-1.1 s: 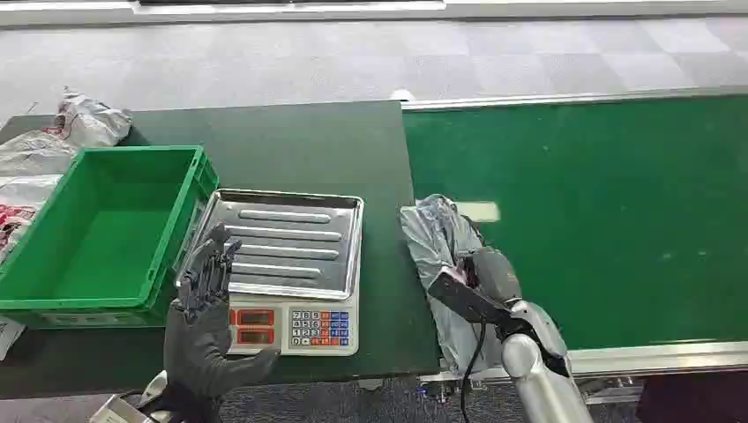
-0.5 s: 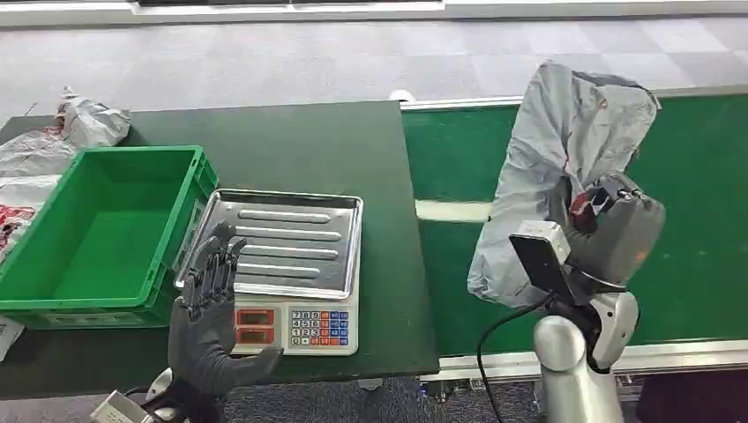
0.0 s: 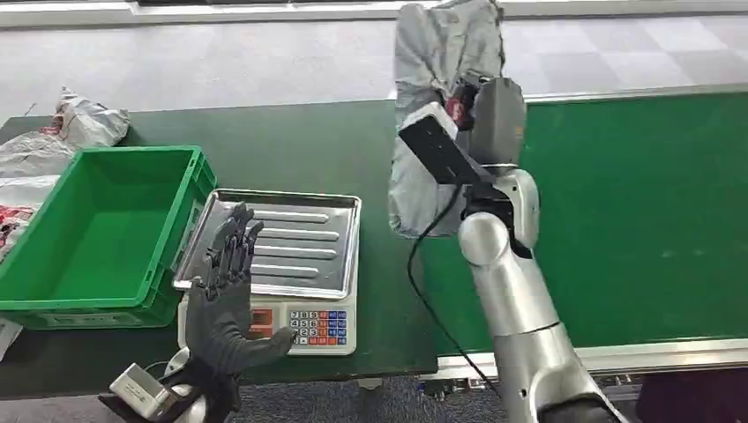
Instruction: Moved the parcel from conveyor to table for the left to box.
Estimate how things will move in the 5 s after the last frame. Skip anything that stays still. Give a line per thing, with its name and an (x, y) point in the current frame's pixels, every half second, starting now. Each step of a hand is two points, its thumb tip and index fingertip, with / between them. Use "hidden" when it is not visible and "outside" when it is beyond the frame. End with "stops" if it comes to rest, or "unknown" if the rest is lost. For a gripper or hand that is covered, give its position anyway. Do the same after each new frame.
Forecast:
grey plastic parcel: (446, 115) (346, 158) (322, 212) (307, 259) (309, 260) (311, 262) (317, 253) (333, 238) (336, 238) (319, 232) (267, 212)
steel scale tray: (275, 243) (276, 244) (276, 244) (276, 244) (276, 244) (276, 244) (272, 249) (248, 282) (241, 289) (241, 288) (247, 286)
left robot hand: (293, 333)/(259, 224) (292, 340)/(262, 237) (294, 347)/(263, 241) (293, 348)/(257, 239) (293, 327)/(249, 230) (305, 286)/(255, 210) (347, 294)/(353, 233) (376, 280)/(383, 239) (371, 263)/(359, 240) (356, 254)/(339, 230) (315, 226)/(294, 208)
right robot hand: (441, 96)/(460, 89) (351, 120)/(360, 109) (322, 166)/(317, 144) (298, 211)/(274, 179) (425, 198)/(410, 202) (746, 161)/(746, 245) outside outside outside outside outside

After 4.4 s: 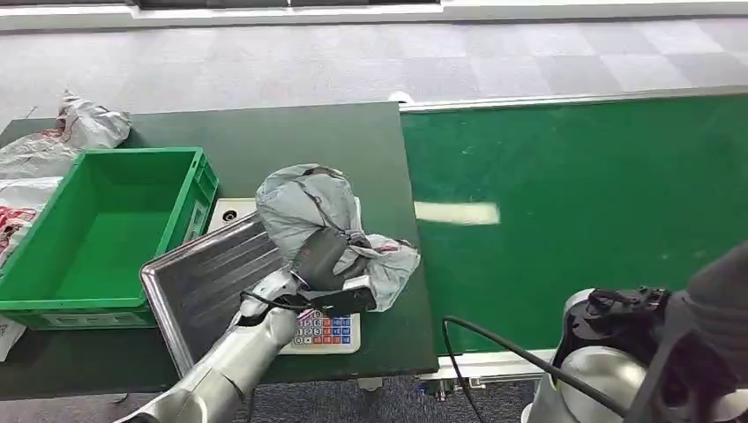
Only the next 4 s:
grey plastic parcel: (330, 236) (277, 216) (225, 196) (173, 175) (138, 126) (102, 92) (77, 90) (97, 130) (134, 175)
steel scale tray: (240, 289) (245, 286) (251, 284) (257, 282) stops
left robot hand: (365, 259)/(348, 235) (323, 232)/(303, 212) (281, 204)/(258, 190) (240, 176)/(213, 167) (213, 129)/(191, 115) (181, 92)/(161, 76) (152, 84)/(129, 67) (147, 83)/(104, 73) (154, 74)/(81, 71)

